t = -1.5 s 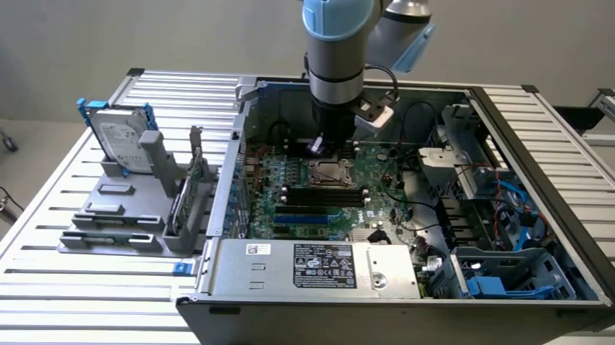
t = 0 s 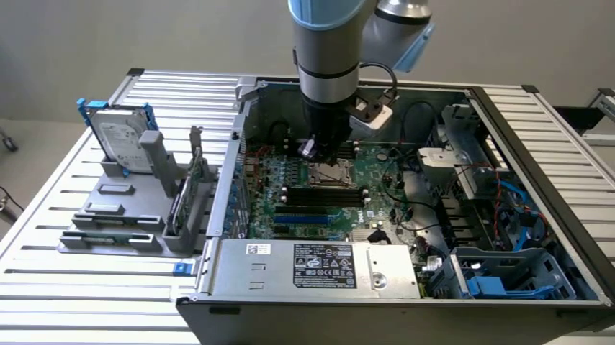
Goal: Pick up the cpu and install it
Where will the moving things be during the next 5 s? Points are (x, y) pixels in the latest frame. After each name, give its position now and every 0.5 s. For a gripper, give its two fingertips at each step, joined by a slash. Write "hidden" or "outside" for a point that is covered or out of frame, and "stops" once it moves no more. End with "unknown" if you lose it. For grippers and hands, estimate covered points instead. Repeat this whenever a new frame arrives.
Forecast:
gripper: (331, 163)/(331, 163) (328, 167)/(329, 167) (322, 171)/(322, 171) (319, 172)/(320, 172) (318, 172)/(318, 171) (317, 172)/(317, 172) (316, 173)/(316, 173) (313, 173)/(314, 173) stops

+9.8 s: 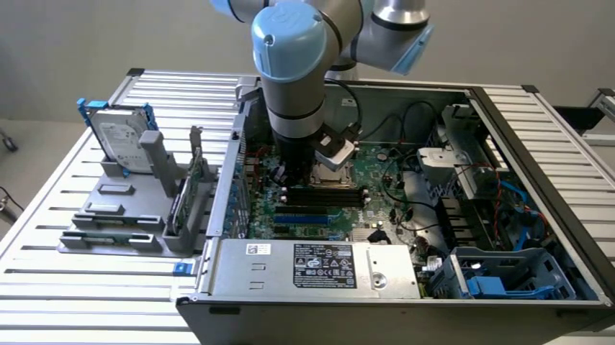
gripper: (305, 183)/(305, 183) (305, 183)/(305, 183) (305, 183)/(305, 183) (305, 180)/(305, 180) (305, 174)/(305, 174) (304, 168)/(304, 168) (303, 166)/(303, 166) (301, 165)/(302, 165) stops

